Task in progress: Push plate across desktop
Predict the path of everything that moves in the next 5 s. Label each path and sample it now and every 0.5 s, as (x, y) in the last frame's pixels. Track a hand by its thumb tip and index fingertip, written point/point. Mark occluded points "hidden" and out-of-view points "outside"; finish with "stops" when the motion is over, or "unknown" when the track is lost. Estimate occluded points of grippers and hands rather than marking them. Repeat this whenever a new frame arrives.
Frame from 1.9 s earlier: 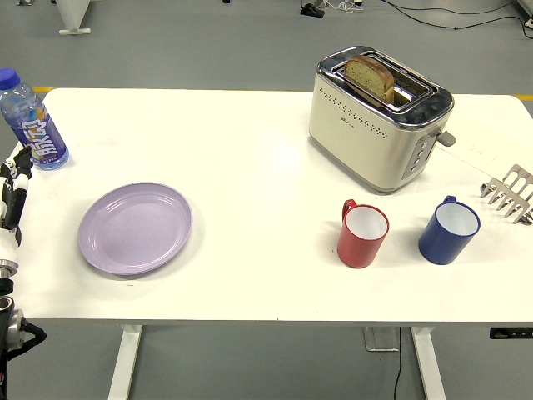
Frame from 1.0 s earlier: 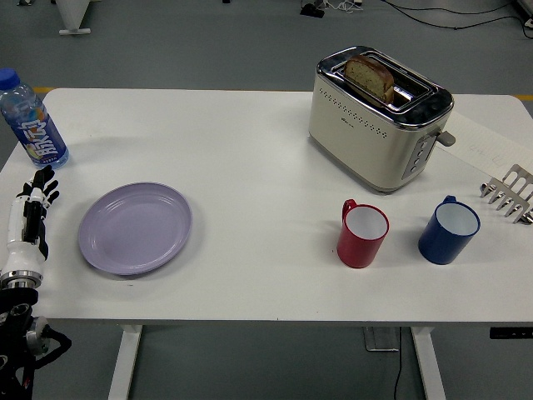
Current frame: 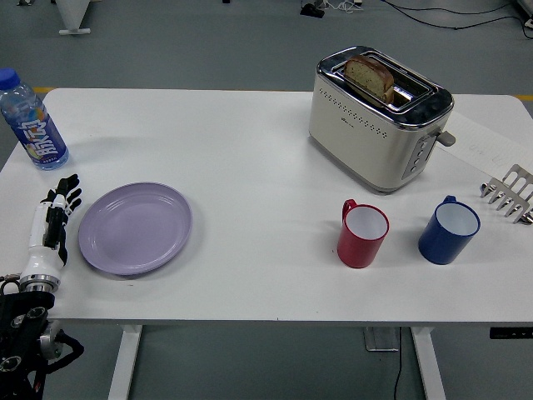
purple plate: (135, 228) (137, 228) (157, 227) (169, 227) (180, 227) (185, 229) (195, 232) (206, 236) (218, 241) (233, 247) (241, 251)
black and white robot hand: (52, 191)/(76, 175) (72, 193)/(97, 177) (93, 190)/(119, 177) (107, 189)/(133, 177) (118, 186)/(146, 175) (125, 181)/(152, 171) (137, 183)/(165, 174) (149, 187)/(177, 179) (164, 191)/(192, 184) (181, 193)/(208, 188) (180, 189)/(208, 183)

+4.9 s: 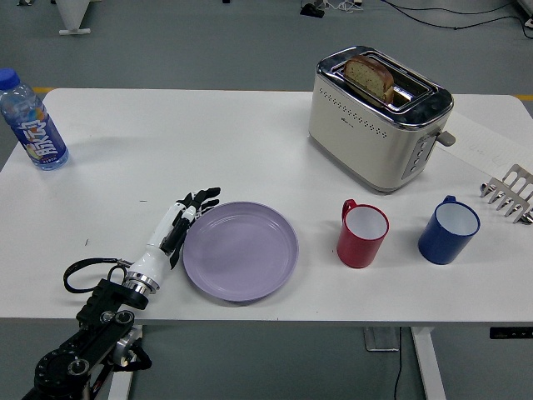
black and white robot hand: (191, 194)/(219, 189) (136, 169)/(164, 160) (77, 171)/(101, 165) (27, 173)/(47, 170) (22, 173)/(44, 171) (22, 172)/(44, 169) (21, 170)/(44, 168) (19, 170)/(41, 169) (4, 199)/(23, 161) (0, 208)/(20, 162) (1, 207)/(23, 166)

